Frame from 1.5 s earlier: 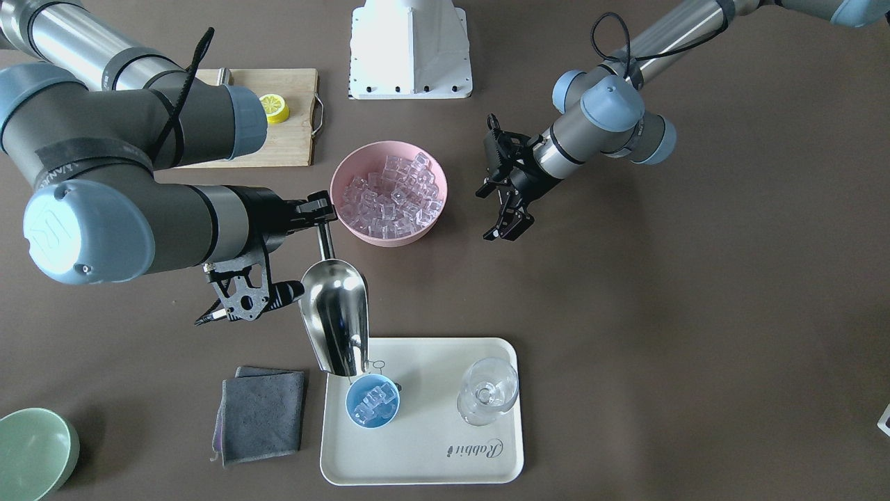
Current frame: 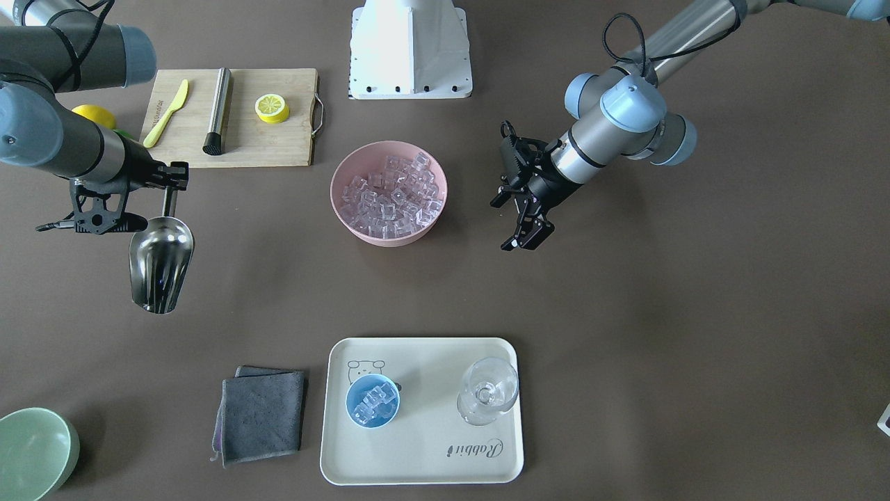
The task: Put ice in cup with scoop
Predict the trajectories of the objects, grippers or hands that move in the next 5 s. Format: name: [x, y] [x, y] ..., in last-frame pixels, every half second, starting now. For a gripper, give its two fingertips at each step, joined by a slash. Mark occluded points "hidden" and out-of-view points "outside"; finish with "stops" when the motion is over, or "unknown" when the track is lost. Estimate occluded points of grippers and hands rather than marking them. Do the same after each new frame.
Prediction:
metal scoop: [163, 255] [176, 253] [189, 250] [198, 249] stops
robot's left gripper: [501, 245]/[491, 206] [506, 249]/[494, 210] [509, 246]/[495, 209] [533, 247]/[516, 209] [600, 258]/[572, 221] [722, 269]/[674, 235] [823, 257]/[763, 227] outside/[841, 203] outside/[878, 169] outside outside
robot's right gripper: [184, 185]/[172, 185] [210, 195]/[199, 195] [215, 190]/[205, 190] [219, 186]/[208, 186] [222, 187]/[205, 187] [234, 186]/[190, 188] [216, 196]/[172, 200] [130, 209]/[80, 218] outside outside outside

